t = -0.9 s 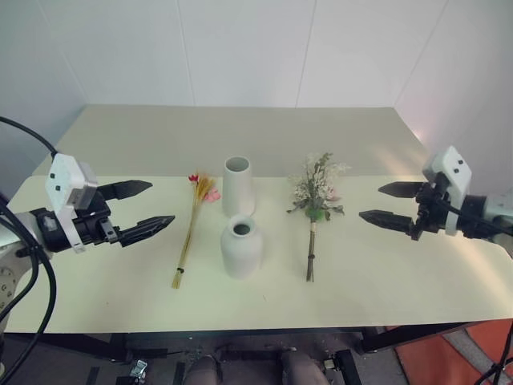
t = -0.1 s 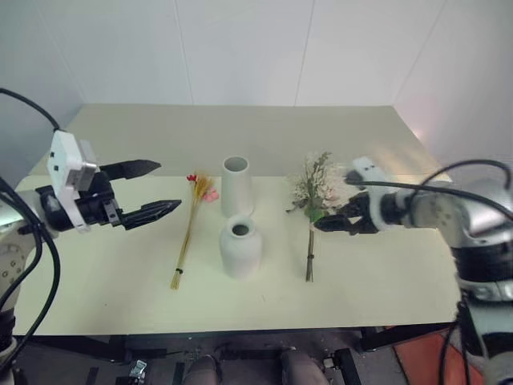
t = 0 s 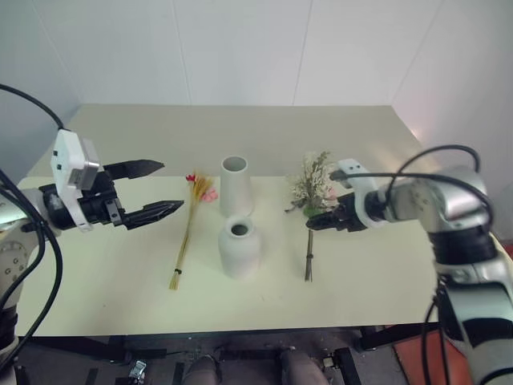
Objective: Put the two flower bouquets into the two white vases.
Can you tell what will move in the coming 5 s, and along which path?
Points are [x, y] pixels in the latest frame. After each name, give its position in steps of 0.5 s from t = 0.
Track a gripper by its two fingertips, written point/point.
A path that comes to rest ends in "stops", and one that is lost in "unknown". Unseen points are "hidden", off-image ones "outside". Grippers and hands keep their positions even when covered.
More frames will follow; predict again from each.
white dried flower bouquet with green leaves: [314, 205] [311, 187] [307, 170] [309, 32] [244, 40] [242, 68] [245, 75] [247, 80] [242, 77] [206, 107] [193, 115]
yellow wheat bouquet with pink flowers: [192, 218] [192, 218] [192, 218] [181, 221] stops
left gripper: [165, 165]/[184, 202] [166, 169]/[185, 205] [167, 173]/[187, 209] [159, 164]/[180, 198] [147, 168]/[173, 196] [145, 167]/[172, 195] [148, 167]/[175, 194] [151, 167]/[178, 194] [151, 173]/[178, 200] [152, 173]/[179, 201] [145, 175]/[168, 205]
right gripper: [324, 210]/[305, 224] [318, 204]/[306, 214] [313, 197]/[308, 204] [292, 71]/[286, 73] [234, 77]/[227, 79] [238, 131]/[216, 136] [242, 141]/[220, 152] [242, 144]/[218, 155] [232, 127]/[205, 131] [237, 142]/[213, 153] [284, 147]/[264, 163]

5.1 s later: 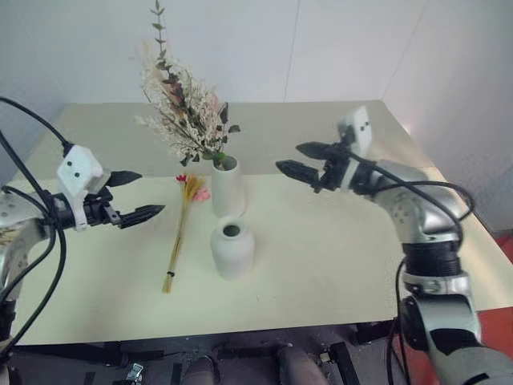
white dried flower bouquet with green leaves: [192, 115] [200, 114] [205, 115] [208, 117] [210, 119] [211, 120] [208, 120] stops
yellow wheat bouquet with pink flowers: [184, 220] [191, 218] [190, 217] [178, 163] [165, 109] [193, 66] [267, 76] [278, 107] [277, 148] [265, 163] [265, 162]
left gripper: [143, 176]/[166, 206] [159, 203]/[176, 227] [188, 220]/[195, 229] [178, 180]/[186, 187] [169, 140]/[176, 145] [197, 103]/[204, 106] [265, 113]/[273, 117] [265, 154]/[272, 159] [252, 189]/[257, 201] [180, 202]/[196, 233] [146, 194]/[165, 229]
right gripper: [295, 147]/[276, 164] [327, 172]/[320, 208] [341, 182]/[341, 225] [349, 190]/[347, 231] [356, 198]/[354, 237] [360, 206]/[357, 243] [365, 210]/[358, 249] [369, 208]/[361, 246] [370, 208]/[361, 245] [369, 207]/[361, 243] [368, 205]/[359, 238]

